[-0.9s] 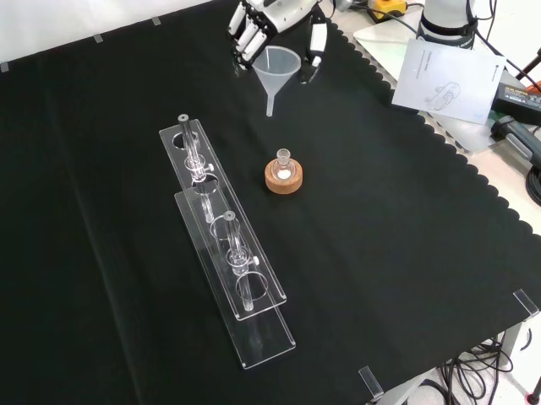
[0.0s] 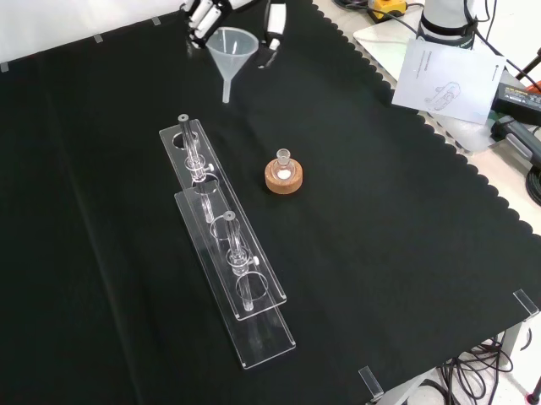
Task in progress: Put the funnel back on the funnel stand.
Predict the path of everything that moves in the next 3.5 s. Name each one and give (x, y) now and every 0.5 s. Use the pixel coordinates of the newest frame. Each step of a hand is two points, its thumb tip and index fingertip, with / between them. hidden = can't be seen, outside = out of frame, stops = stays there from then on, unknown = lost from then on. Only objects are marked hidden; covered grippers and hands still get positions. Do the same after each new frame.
translucent plastic funnel: (231, 55) (206, 70) (182, 85) (176, 97) (177, 112) (180, 125) (182, 131) (182, 131)
five-fingered robot hand: (261, 67)/(196, 55) (237, 81)/(172, 72) (213, 95)/(147, 89) (208, 107)/(143, 105) (208, 121)/(145, 122) (216, 128)/(143, 129) (232, 121)/(148, 120) (245, 110)/(161, 105)

